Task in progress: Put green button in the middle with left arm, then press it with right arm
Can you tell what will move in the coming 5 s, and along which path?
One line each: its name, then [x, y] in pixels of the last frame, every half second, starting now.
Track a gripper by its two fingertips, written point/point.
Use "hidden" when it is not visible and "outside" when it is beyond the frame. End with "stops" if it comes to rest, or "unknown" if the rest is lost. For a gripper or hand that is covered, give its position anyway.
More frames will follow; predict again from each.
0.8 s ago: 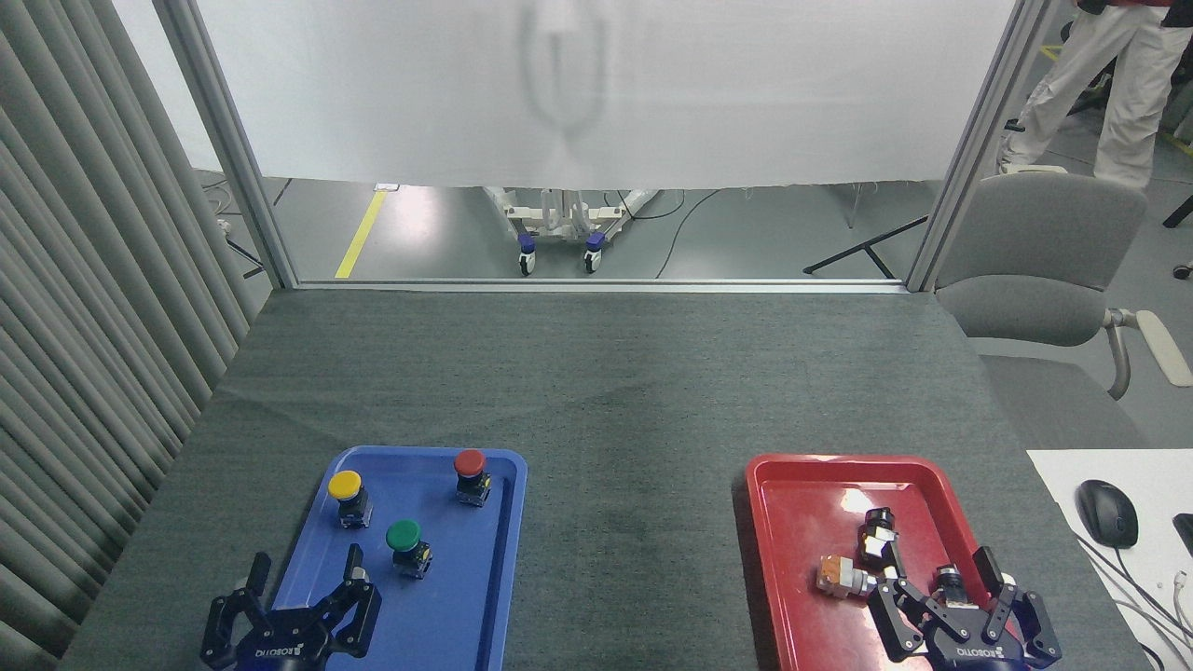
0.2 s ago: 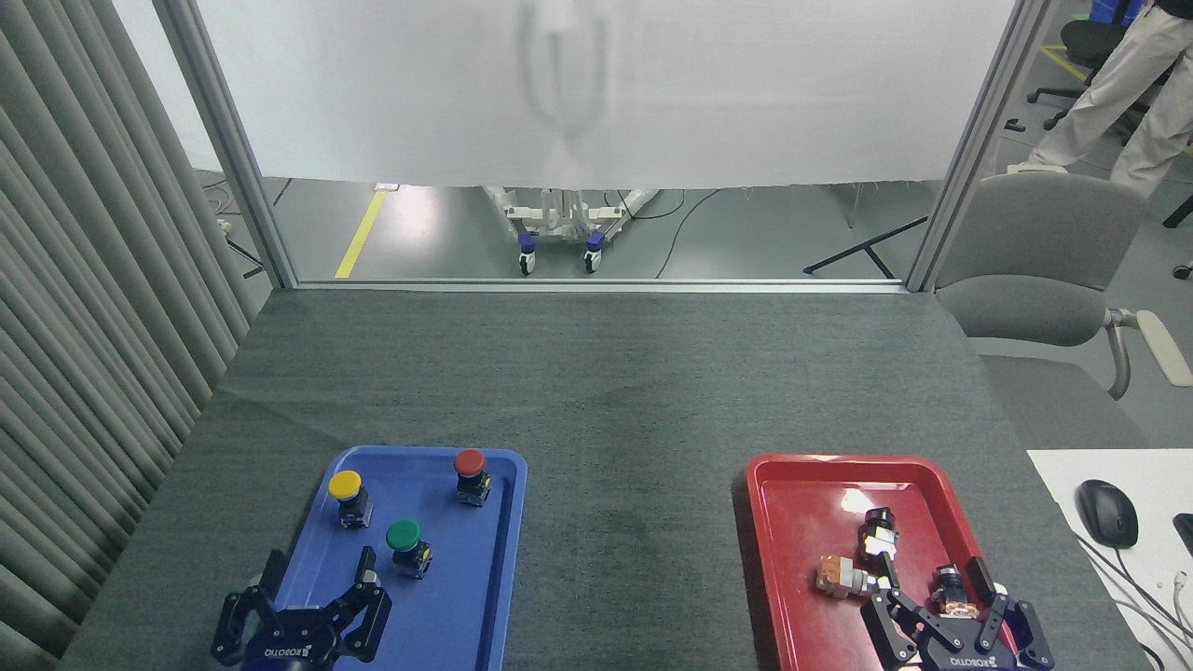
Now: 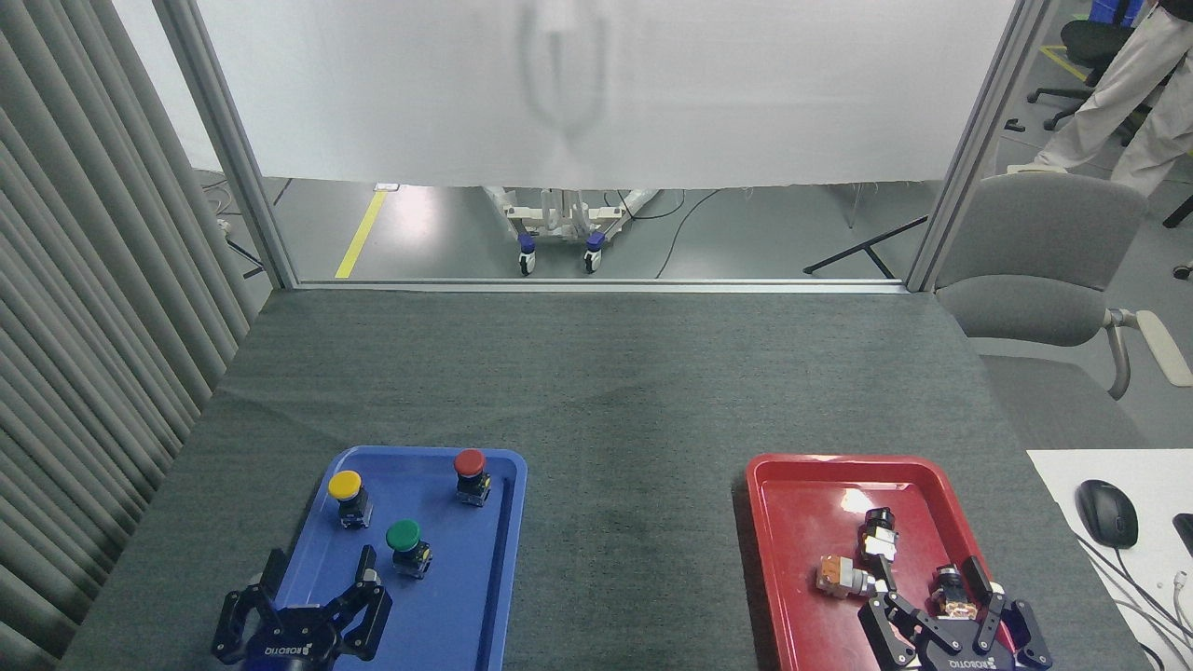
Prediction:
green push button: [408, 548] [408, 548] [408, 548] [408, 548] [408, 548] [408, 548] [408, 548] [408, 548] [429, 529] [554, 509] [654, 522]
robot's left gripper: [278, 545]/[361, 540] [281, 544]/[364, 540] [282, 544]/[365, 540] [280, 548]/[364, 545] [288, 548]/[370, 546] [306, 552]/[386, 552] [357, 550]/[430, 555] [385, 530]/[431, 534] [421, 524]/[421, 524] [596, 464]/[596, 464] [667, 505]/[667, 505]
robot's right gripper: [963, 557]/[878, 557] [961, 556]/[875, 559] [951, 555]/[864, 560] [945, 558]/[858, 563] [928, 567]/[841, 576] [913, 564]/[826, 572] [914, 565]/[829, 571] [913, 570]/[828, 575] [909, 563]/[825, 568] stops

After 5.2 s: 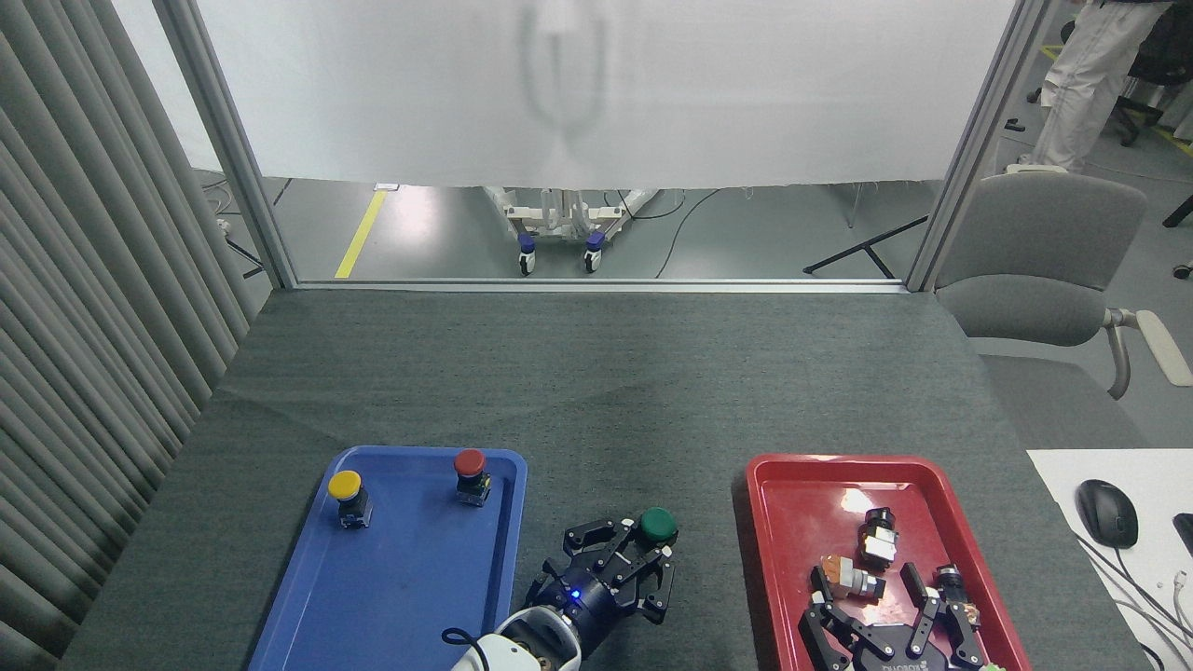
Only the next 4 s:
robot's left gripper: [661, 510]/[670, 516] [629, 507]/[690, 549] [521, 493]/[596, 519] [307, 522]/[392, 518] [310, 508]/[393, 513] [323, 506]/[405, 514] stops
robot's right gripper: [902, 563]/[818, 568] [899, 568]/[816, 573] [867, 559]/[806, 565] [733, 523]/[733, 523] [651, 513]/[651, 513] [643, 535]/[643, 535] [709, 499]/[637, 516] [892, 543]/[809, 545] [917, 576]/[835, 574]

